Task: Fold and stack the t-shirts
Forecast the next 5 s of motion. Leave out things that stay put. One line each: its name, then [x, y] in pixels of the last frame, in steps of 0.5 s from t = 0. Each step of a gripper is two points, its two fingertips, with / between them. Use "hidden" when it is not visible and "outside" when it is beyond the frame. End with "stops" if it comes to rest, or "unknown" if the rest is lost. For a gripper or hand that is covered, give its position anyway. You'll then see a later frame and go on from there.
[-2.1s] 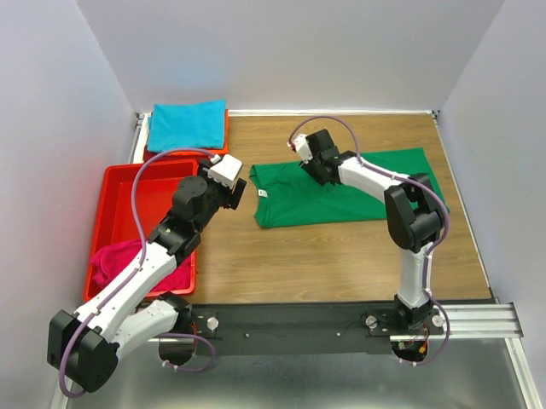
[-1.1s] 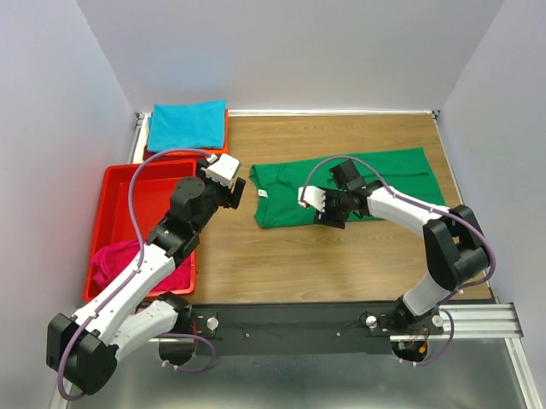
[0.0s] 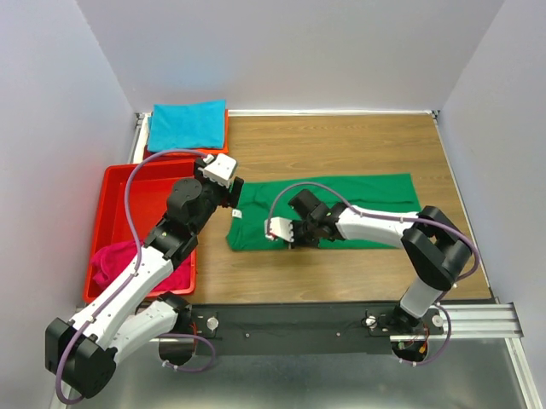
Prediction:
green t-shirt: [325, 213] [324, 218] [324, 220] [324, 220] [325, 216] [332, 190] [343, 177] stops
robot's right gripper: [298, 245]/[298, 243] [300, 226]/[301, 210] [300, 181]/[307, 171] [294, 186]/[300, 179] [295, 192]/[295, 192] [324, 148]/[325, 147] [339, 156]/[360, 142] [344, 230]/[355, 208] [353, 230]/[359, 219] [341, 235]/[341, 235] [341, 240]/[347, 224]

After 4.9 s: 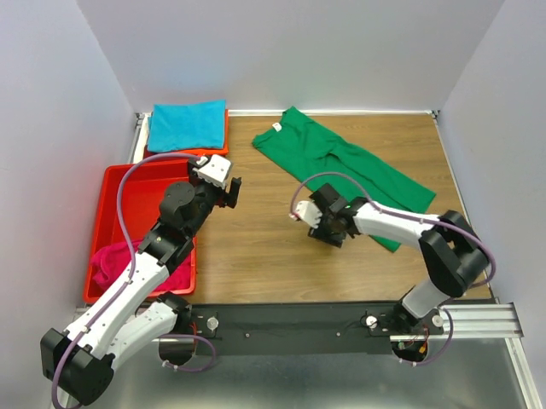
green t-shirt: [343, 177] [342, 178] [336, 182] [324, 198] [324, 198] [324, 198] [324, 198] [324, 198] [324, 195] [325, 189] [322, 179]
robot's left gripper: [215, 164]/[240, 176] [216, 164]/[240, 177] [216, 164]/[241, 177] [216, 164]/[241, 177] [256, 178]/[274, 200] [324, 263]/[321, 289] [329, 265]/[326, 287] [329, 269]/[328, 278] [326, 267]/[326, 267] [323, 264]/[323, 264] [312, 224]/[312, 224]
robot's right gripper: [333, 241]/[337, 226] [370, 238]/[377, 226] [364, 235]/[364, 235] [300, 258]/[299, 242] [355, 235]/[362, 211] [381, 274]/[375, 248] [381, 267]/[375, 244] [379, 263]/[376, 246] [377, 253]/[377, 251] [378, 249]/[378, 249] [369, 215]/[369, 215]

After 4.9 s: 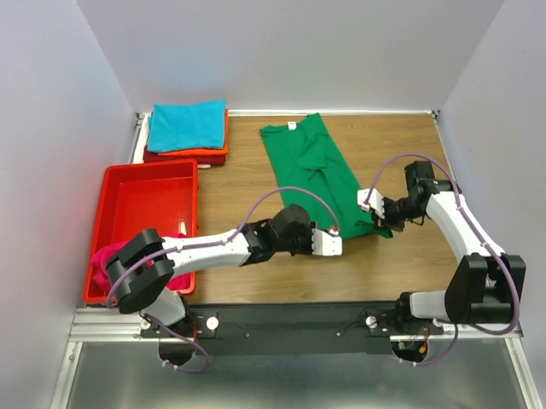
green t-shirt: [323, 181] [317, 173] [314, 167] [314, 165] [314, 165] [314, 165] [313, 164] [315, 164] [329, 194] [333, 207] [332, 194]
robot's left gripper: [317, 239]/[317, 239] [303, 183]/[303, 183] [290, 168]/[290, 168] [268, 146]/[284, 162] [262, 121]/[279, 139] [303, 202]/[303, 221] [307, 202]/[306, 219] [302, 207]/[302, 207] [299, 238]/[299, 238] [308, 256]/[308, 256] [304, 199]/[304, 199]
robot's right gripper: [374, 227]/[374, 227] [351, 178]/[351, 178] [337, 159]/[337, 159] [332, 149]/[348, 133] [351, 163]/[361, 141] [357, 212]/[353, 187] [355, 202]/[353, 182] [351, 192]/[351, 190] [362, 239]/[362, 239] [371, 248]/[371, 248] [369, 202]/[369, 202]

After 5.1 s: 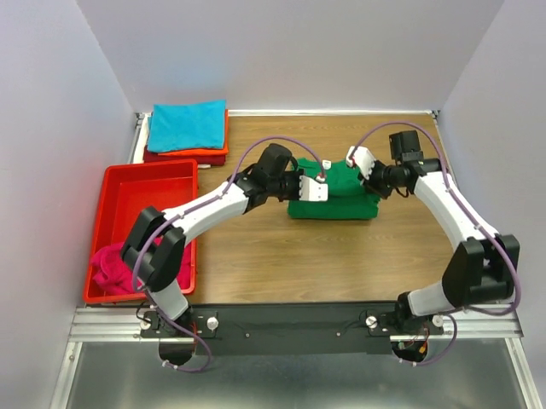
green t-shirt: [333, 190] [334, 181] [332, 175] [330, 171] [330, 171] [330, 171] [315, 168] [290, 163] [264, 158] [245, 148] [229, 132]
robot's left gripper: [305, 187]/[305, 187] [304, 163]/[304, 163] [301, 156]/[301, 156] [265, 131]/[282, 143] [270, 157]/[286, 156] [281, 167]/[296, 161] [303, 165]/[303, 165] [285, 153]/[285, 153] [244, 141]/[244, 141] [223, 122]/[223, 122] [217, 106]/[217, 106]
robot's right gripper: [367, 189]/[367, 189] [363, 163]/[363, 163] [357, 151]/[357, 151] [355, 144]/[377, 135] [361, 174]/[379, 165] [368, 180]/[384, 173] [373, 178]/[389, 170] [377, 177]/[393, 169] stops

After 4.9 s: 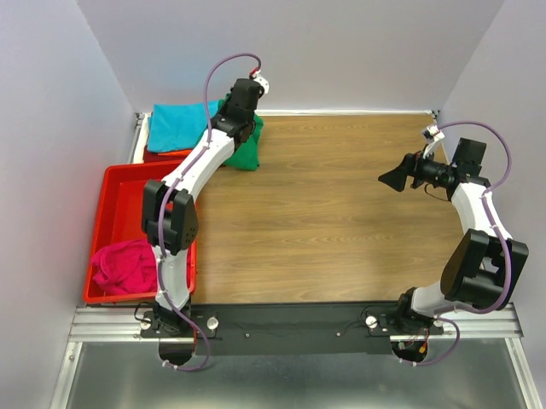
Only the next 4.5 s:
green t-shirt: [232, 136] [216, 117] [206, 107] [197, 113] [187, 119] [181, 124] stops
robot's left gripper: [220, 111]/[220, 111] [210, 93]/[210, 93] [197, 80]/[197, 80] [189, 88]/[189, 88] [156, 96]/[156, 96] [117, 90]/[143, 84] [189, 101]/[191, 101] [203, 135]/[204, 134] [175, 107]/[196, 104] [149, 125]/[181, 127]
robot's right gripper: [380, 177]/[395, 169] [380, 177]/[395, 169] [381, 177]/[396, 169] [382, 178]/[397, 170] [382, 178]/[397, 171] [383, 180]/[397, 173] [383, 184]/[398, 175] [382, 185]/[397, 177] [382, 186]/[397, 178] [409, 176]/[438, 168]

